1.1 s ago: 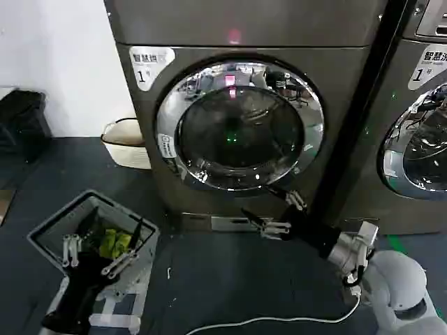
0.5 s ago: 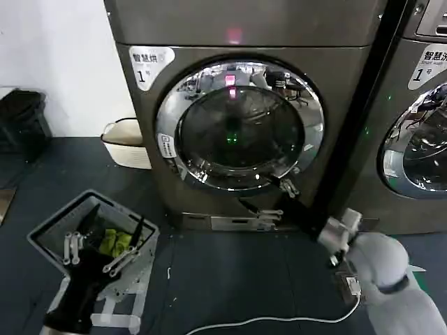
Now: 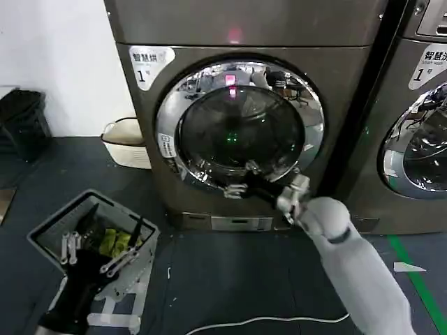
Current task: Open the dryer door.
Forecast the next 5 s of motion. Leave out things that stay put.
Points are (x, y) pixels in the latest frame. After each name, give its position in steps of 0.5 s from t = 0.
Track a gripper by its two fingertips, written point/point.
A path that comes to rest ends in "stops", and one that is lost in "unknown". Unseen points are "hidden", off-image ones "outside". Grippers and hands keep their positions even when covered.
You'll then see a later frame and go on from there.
round chrome-rimmed glass dryer door: (240, 126) (240, 126) (240, 126) (239, 126) (239, 128) (239, 139) (247, 158) (260, 177) (281, 189) (329, 206) (370, 210)
left gripper: (98, 203)/(142, 216) (97, 203)/(141, 216) (97, 202)/(141, 216) (97, 202)/(141, 215) (95, 201)/(137, 213) (88, 190)/(123, 200) (115, 185)/(142, 199) (165, 189)/(185, 209) (220, 199)/(236, 225) (271, 205)/(289, 234) (303, 198)/(323, 227)
right gripper: (208, 179)/(228, 159) (184, 168)/(204, 149) (164, 164)/(187, 145) (154, 160)/(176, 142) (151, 171)/(172, 148) (165, 205)/(176, 174) (195, 246)/(197, 211) (237, 274)/(236, 239) (311, 238)/(315, 203) (398, 194)/(408, 173) outside

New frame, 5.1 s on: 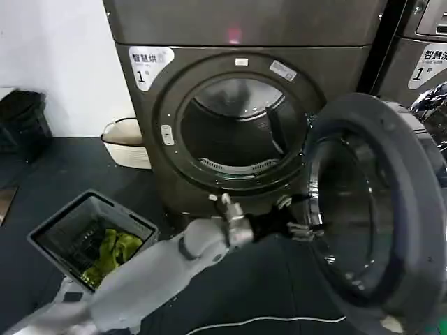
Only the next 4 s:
round chrome-rimmed glass dryer door: (379, 211) (399, 200) (408, 183) (407, 177) stops
left gripper: (310, 197)/(330, 225) (337, 179)/(358, 204) (339, 163)/(362, 188) (312, 148)/(334, 180) (244, 141)/(270, 170) (158, 175)/(173, 201) (73, 201)/(85, 227) (54, 212)/(64, 239) (54, 216)/(61, 243)

